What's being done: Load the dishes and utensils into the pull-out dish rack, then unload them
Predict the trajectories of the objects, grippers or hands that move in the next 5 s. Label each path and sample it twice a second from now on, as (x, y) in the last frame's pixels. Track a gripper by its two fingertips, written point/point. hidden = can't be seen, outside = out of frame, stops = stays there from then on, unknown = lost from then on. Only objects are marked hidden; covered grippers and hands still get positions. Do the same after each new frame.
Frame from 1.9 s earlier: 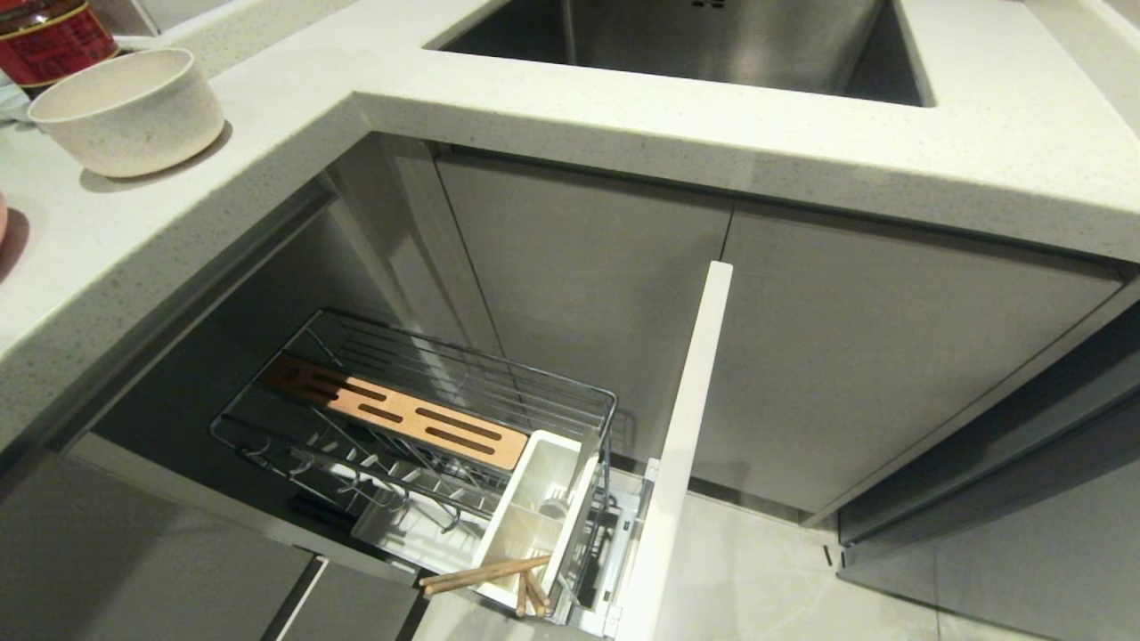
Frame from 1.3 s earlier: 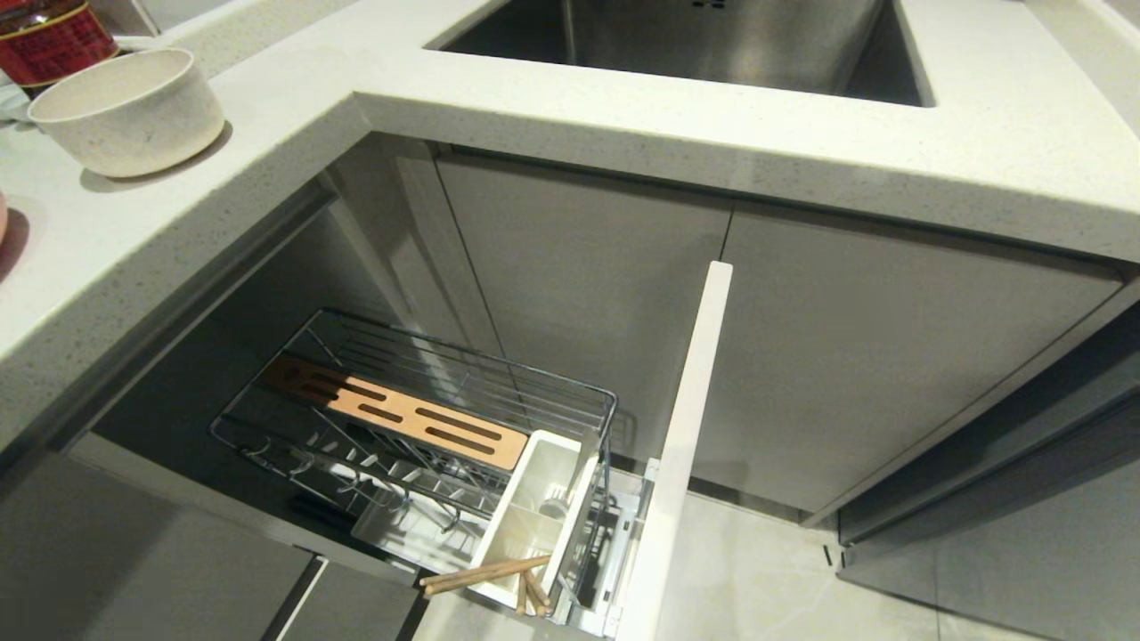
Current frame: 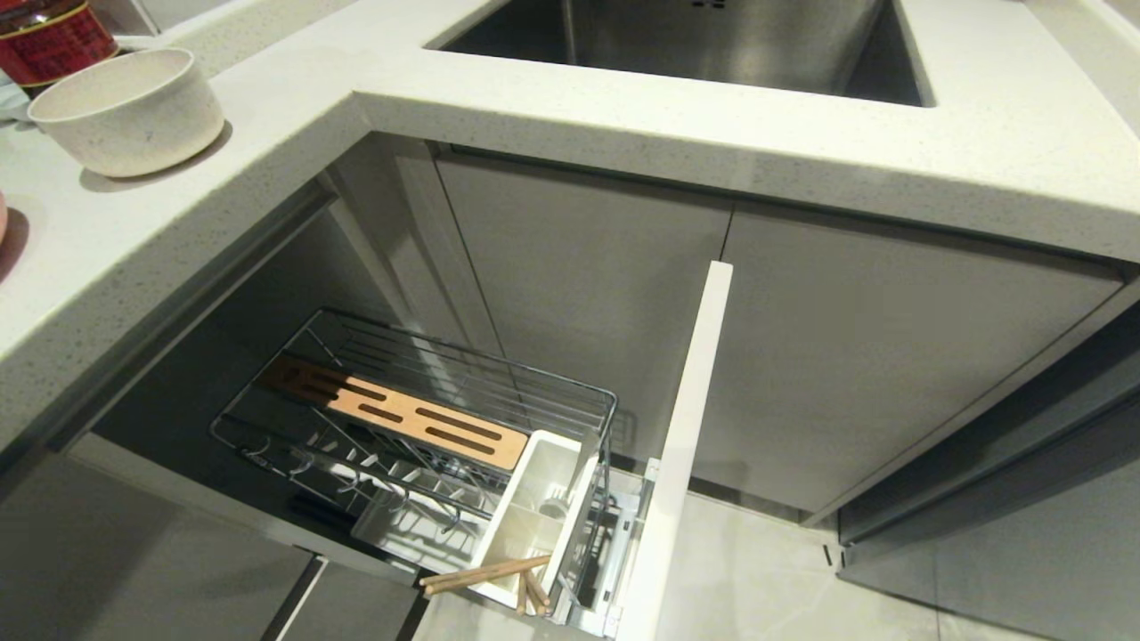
metal fork: hidden hidden hidden hidden hidden hidden (33, 188) (117, 145) (199, 260) (345, 420) (432, 495)
robot's left gripper: outside outside outside outside outside outside outside (33, 41)/(30, 31) (266, 288)/(268, 284) (370, 449)/(375, 449) (436, 524)/(441, 525)

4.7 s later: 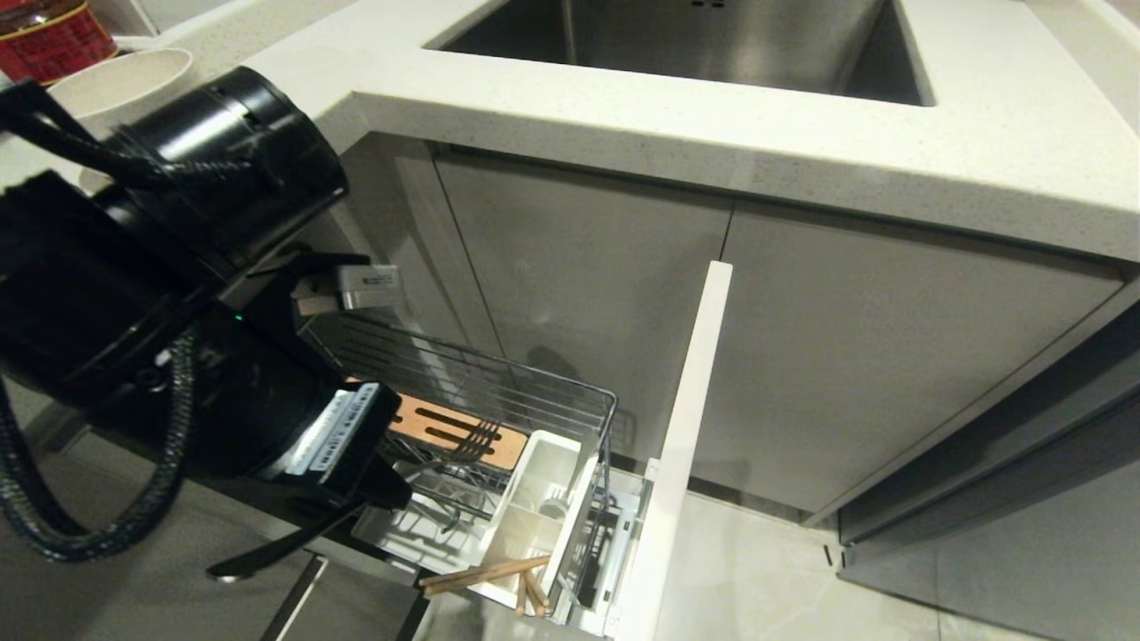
metal fork: (413, 495) (449, 495) (484, 495) (504, 494) (514, 493) stops
robot's left gripper: (400, 494)/(405, 495) (467, 531)/(472, 532) (505, 532)/(510, 533) (522, 515)/(526, 516) (525, 511)/(529, 511) (528, 511)/(532, 511) (509, 504)/(553, 509) (489, 489)/(566, 497) (477, 461)/(552, 466) (459, 402)/(461, 402) (273, 217)/(275, 216)

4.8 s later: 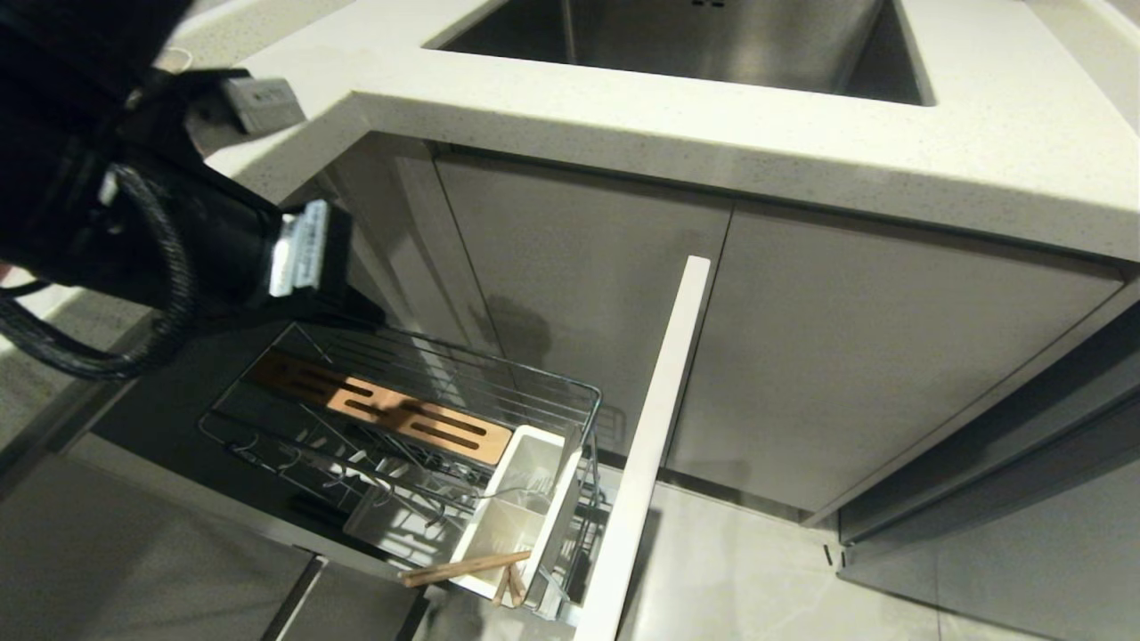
white speckled bowl: (128, 112) (128, 112) (128, 112) (128, 112) (128, 112) (124, 112) (110, 111) (90, 98) (28, 36) hidden (25, 82)
robot's left gripper: (372, 315)/(374, 315) (58, 61)/(60, 60) outside (34, 48)/(149, 41) (69, 52)/(204, 59) (123, 82)/(253, 96) (150, 92)/(236, 103) (173, 65)/(179, 66) outside outside outside

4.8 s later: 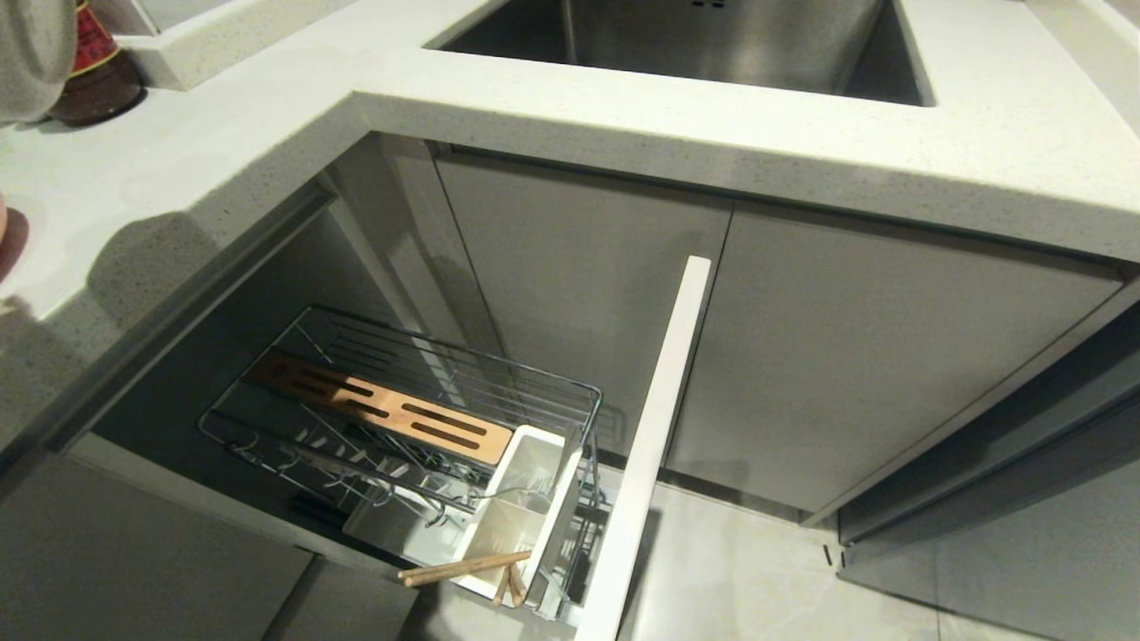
white speckled bowl: (11, 39) (50, 144) (135, 221) (305, 273) (408, 330) (452, 355) (466, 357) (470, 357) (473, 358) (477, 364) (480, 368)
robot's left gripper: outside outside (163, 75)/(160, 63) (297, 162)/(296, 155) (393, 250)/(392, 244) (421, 281)/(421, 277) (435, 296)/(435, 292) (446, 305)/(446, 301) (442, 305)/(441, 301) (446, 316)/(445, 312) (449, 319)/(448, 316)

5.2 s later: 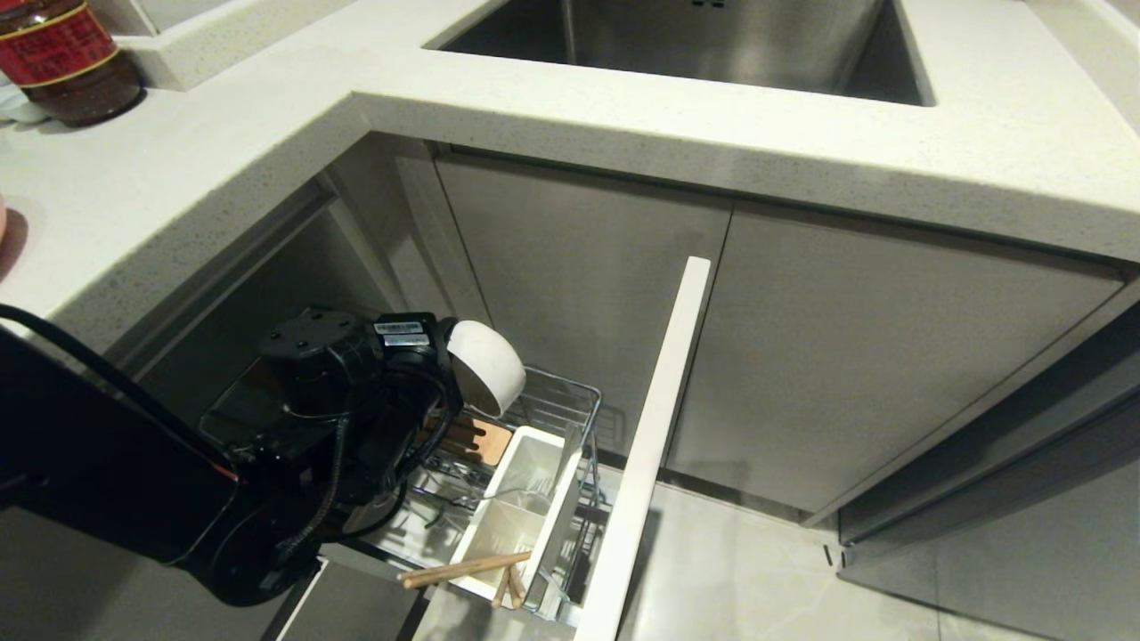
robot's left gripper: (450, 323)/(449, 319) (453, 328)/(452, 324) (458, 355)/(447, 309) (444, 390)/(439, 314) (402, 324)/(404, 296) (266, 84)/(266, 81) outside outside outside outside/(31, 215) outside/(52, 227)

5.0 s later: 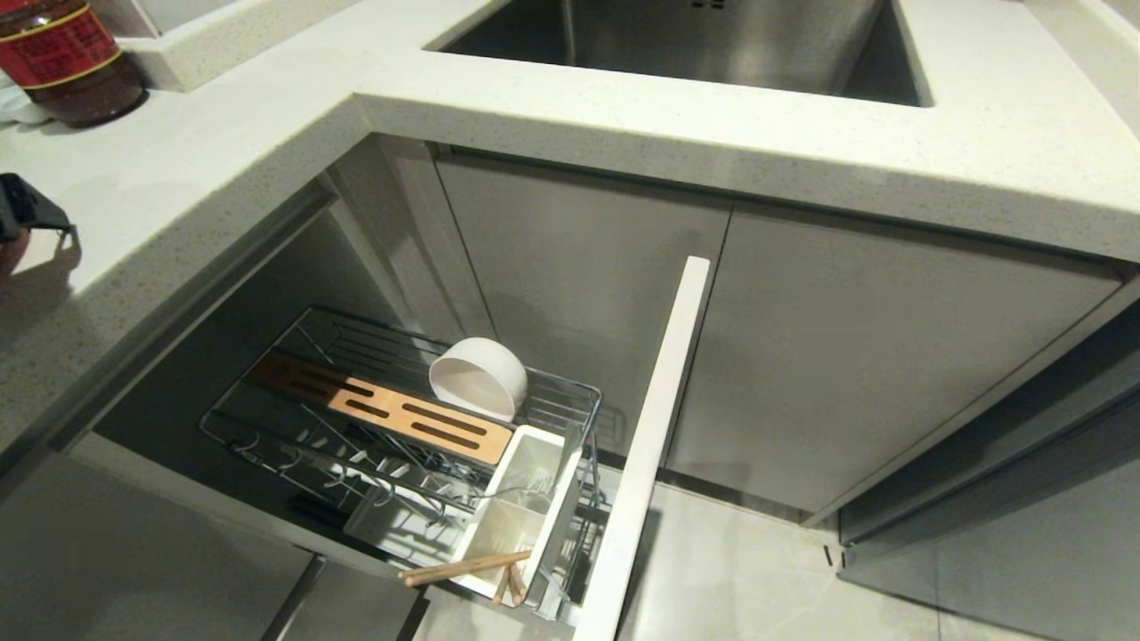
pink plate: (2, 221) hidden hidden hidden hidden hidden (186, 114) (248, 222) (310, 330) (348, 407) (341, 422)
robot's left gripper: outside/(52, 227) outside/(15, 242) outside outside outside outside outside (190, 73)/(190, 66) (243, 210)/(243, 204) (275, 295)/(275, 290) (253, 317)/(252, 313)

